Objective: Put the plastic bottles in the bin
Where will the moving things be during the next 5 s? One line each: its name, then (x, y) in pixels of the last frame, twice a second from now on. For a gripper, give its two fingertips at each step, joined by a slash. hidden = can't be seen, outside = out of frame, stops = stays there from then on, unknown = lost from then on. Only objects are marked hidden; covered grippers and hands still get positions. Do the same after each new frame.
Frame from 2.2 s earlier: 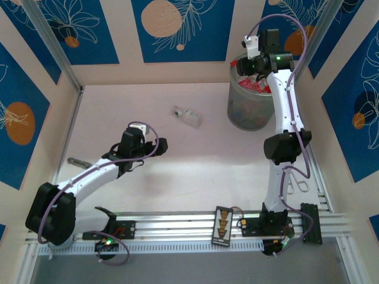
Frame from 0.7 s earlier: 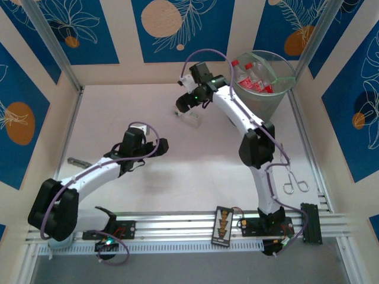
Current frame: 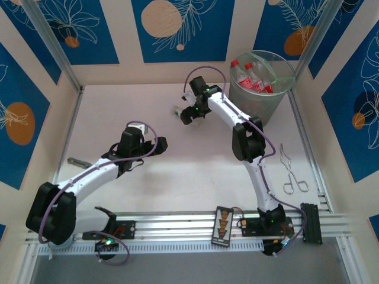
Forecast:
clear plastic bottle: (188, 117) (188, 116) (188, 116) (189, 117) (191, 121) (197, 131) (203, 142) (207, 149) (208, 150) (209, 145) (221, 110)
robot's right gripper: (186, 121)/(199, 113) (190, 128)/(200, 122) (192, 135)/(205, 128) (184, 119)/(198, 113) (193, 130)/(202, 126) (202, 151)/(215, 146) (197, 131)/(212, 125) (196, 134)/(209, 129) (198, 142)/(209, 139) (200, 141)/(207, 138) (197, 96)/(205, 91)

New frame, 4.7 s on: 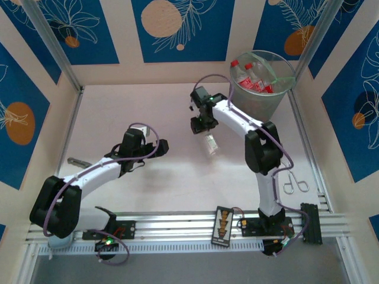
clear plastic bottle: (209, 141) (232, 83) (260, 69) (264, 86) (264, 84) (264, 85) stops
robot's left gripper: (148, 148)/(165, 144) (148, 148)/(166, 144) (149, 147)/(166, 143) (147, 145)/(165, 142) (147, 145)/(164, 142) (147, 145)/(164, 142) (147, 145)/(164, 142) (146, 139)/(164, 137) (118, 130)/(140, 131) (100, 147)/(122, 146) (105, 136)/(126, 136)
robot's right gripper: (198, 131)/(205, 128) (216, 63)/(225, 58) (248, 42)/(258, 37) (254, 71)/(262, 68) (251, 64)/(268, 59) (257, 65)/(266, 65) (253, 71)/(262, 72) (244, 76)/(260, 74) (218, 138)/(237, 131) (238, 139)/(258, 138) (240, 132)/(260, 130)

